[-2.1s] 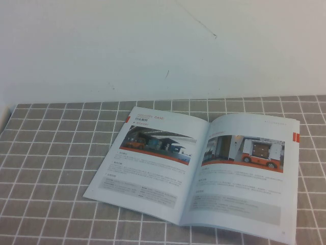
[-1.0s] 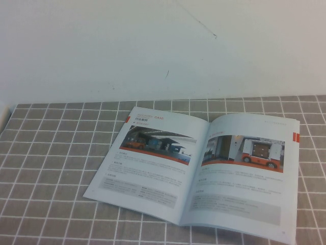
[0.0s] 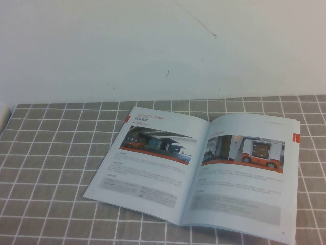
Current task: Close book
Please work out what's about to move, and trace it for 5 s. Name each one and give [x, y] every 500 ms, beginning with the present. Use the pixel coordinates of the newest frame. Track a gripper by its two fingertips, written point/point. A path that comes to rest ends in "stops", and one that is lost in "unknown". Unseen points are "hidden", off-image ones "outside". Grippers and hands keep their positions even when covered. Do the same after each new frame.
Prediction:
left gripper: outside outside outside outside outside outside [18, 172]/[15, 163] [73, 163]/[73, 154] [123, 153]/[125, 145] [116, 141]/[118, 134] [109, 137]/[111, 130]
right gripper: outside outside outside outside outside outside outside [252, 177]/[270, 194] [244, 179]/[256, 192] [240, 184]/[247, 194] [241, 187]/[248, 196]

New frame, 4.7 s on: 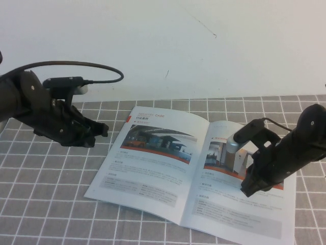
white brochure book: [197, 175] [197, 175] [197, 175] [197, 175] [197, 175] [197, 175] [197, 175] [202, 174] [220, 172] [240, 173] [246, 180]
left gripper: [106, 135]/[108, 128] [111, 139]/[112, 132] [115, 144]/[116, 137] [119, 148]/[121, 141] [113, 148]/[114, 141] [116, 149]/[118, 142] [117, 150]/[119, 143] [125, 150]/[127, 144] [159, 140]/[159, 134] [196, 124]/[196, 119] [198, 117]/[199, 110]
right gripper: [241, 187]/[248, 196] [241, 187]/[248, 196] [241, 187]/[248, 196] [241, 187]/[248, 196] [241, 187]/[248, 196] [241, 187]/[248, 196] [241, 187]/[248, 196] [241, 187]/[248, 196] [241, 187]/[247, 196] [250, 179]/[256, 187] [293, 137]/[301, 145]

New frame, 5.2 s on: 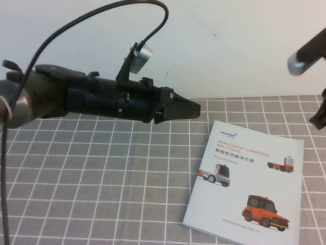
left gripper: [199, 113]/[200, 107] [103, 80]/[107, 61] [15, 177]/[11, 109] [15, 201]/[8, 197] [17, 201]/[10, 197] [13, 202]/[5, 198] outside outside outside outside outside

